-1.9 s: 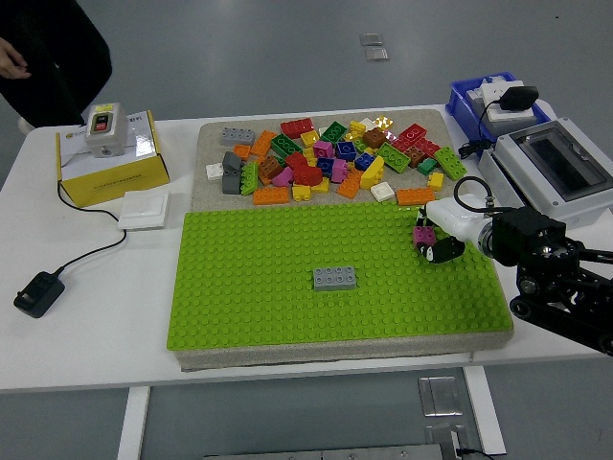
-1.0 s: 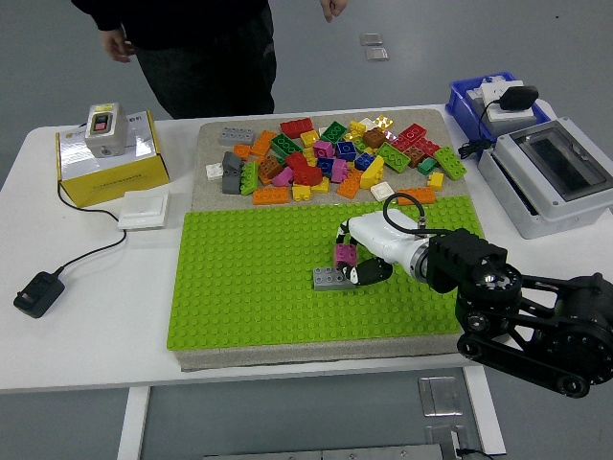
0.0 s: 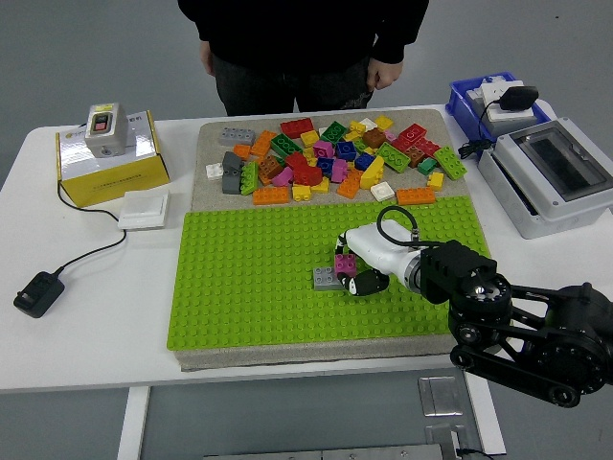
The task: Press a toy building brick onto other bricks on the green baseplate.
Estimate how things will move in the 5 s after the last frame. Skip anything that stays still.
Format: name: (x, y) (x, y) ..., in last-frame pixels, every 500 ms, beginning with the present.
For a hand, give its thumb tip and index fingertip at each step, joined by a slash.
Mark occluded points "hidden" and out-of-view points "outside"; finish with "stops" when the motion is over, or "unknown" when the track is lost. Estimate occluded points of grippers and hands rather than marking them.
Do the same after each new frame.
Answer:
small yellow brick: (384, 123) (384, 123) (384, 123) (384, 123) (384, 123) (384, 123) (389, 124) (398, 127) stops
white and black robot hand: (339, 275)/(338, 254) (341, 278)/(340, 257) (343, 281)/(342, 259) (344, 282)/(342, 260) (344, 282)/(343, 260) (345, 283)/(343, 261) (345, 281)/(339, 256) (344, 279)/(334, 252) (342, 279)/(332, 251) (331, 273)/(319, 244) (372, 254)/(363, 225)
human hand on the left: (215, 67)/(215, 77) (218, 76)/(217, 86) (219, 82)/(217, 91) (218, 83)/(216, 93) (218, 83)/(217, 93) (218, 83)/(217, 93) (228, 94)/(225, 110) (237, 105)/(233, 128) stops
human hand on the right: (370, 90)/(377, 87) (375, 94)/(383, 91) (376, 96)/(385, 93) (376, 96)/(385, 93) (376, 96)/(385, 93) (376, 96)/(385, 93) (373, 98)/(389, 105) (370, 101)/(395, 118) stops

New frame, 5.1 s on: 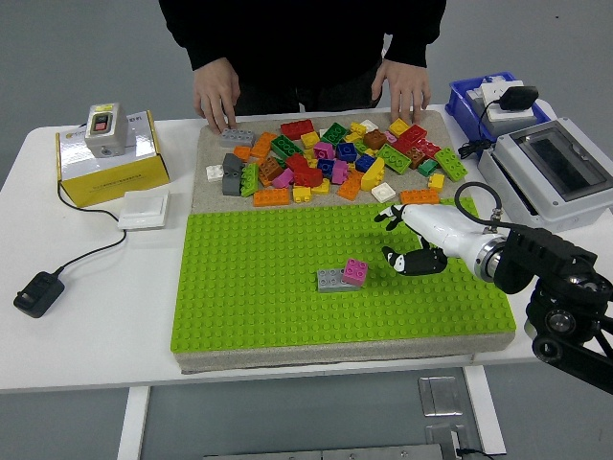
white and black robot hand: (383, 249)/(374, 220) (370, 271)/(366, 249) (362, 279)/(359, 258) (359, 281)/(356, 261) (357, 281)/(353, 261) (357, 274)/(354, 254) (351, 268)/(347, 245) (353, 271)/(351, 258) (352, 269)/(350, 264) (350, 271)/(347, 266) (347, 270)/(344, 266)

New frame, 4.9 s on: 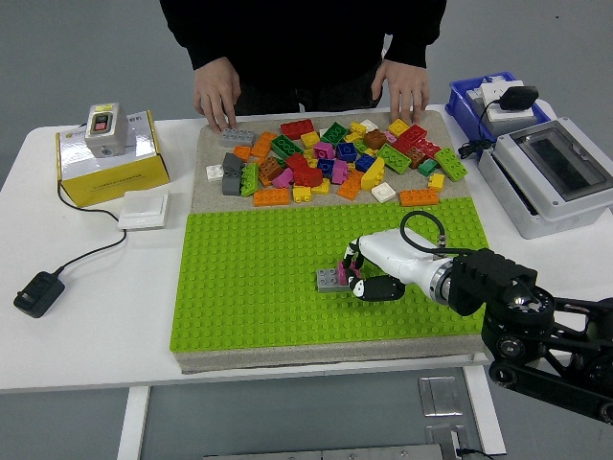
white and black robot hand: (348, 270)/(345, 265) (342, 271)/(340, 267) (341, 277)/(338, 273) (340, 278)/(338, 274) (340, 272)/(337, 268) (360, 227)/(350, 223) (426, 170)/(405, 162) (474, 157)/(439, 133) (479, 130)/(443, 126) (480, 119)/(443, 124) (477, 121)/(440, 126)
human hand on the left: (236, 103)/(234, 127) (236, 103)/(234, 127) (237, 103)/(234, 127) (106, 43)/(100, 54) (28, 7)/(19, 10) outside outside outside outside outside outside
human hand on the right: (374, 100)/(394, 119) (374, 100)/(394, 119) (373, 100)/(394, 119) (262, 78)/(278, 92) (195, 65)/(208, 77) outside outside outside outside outside outside

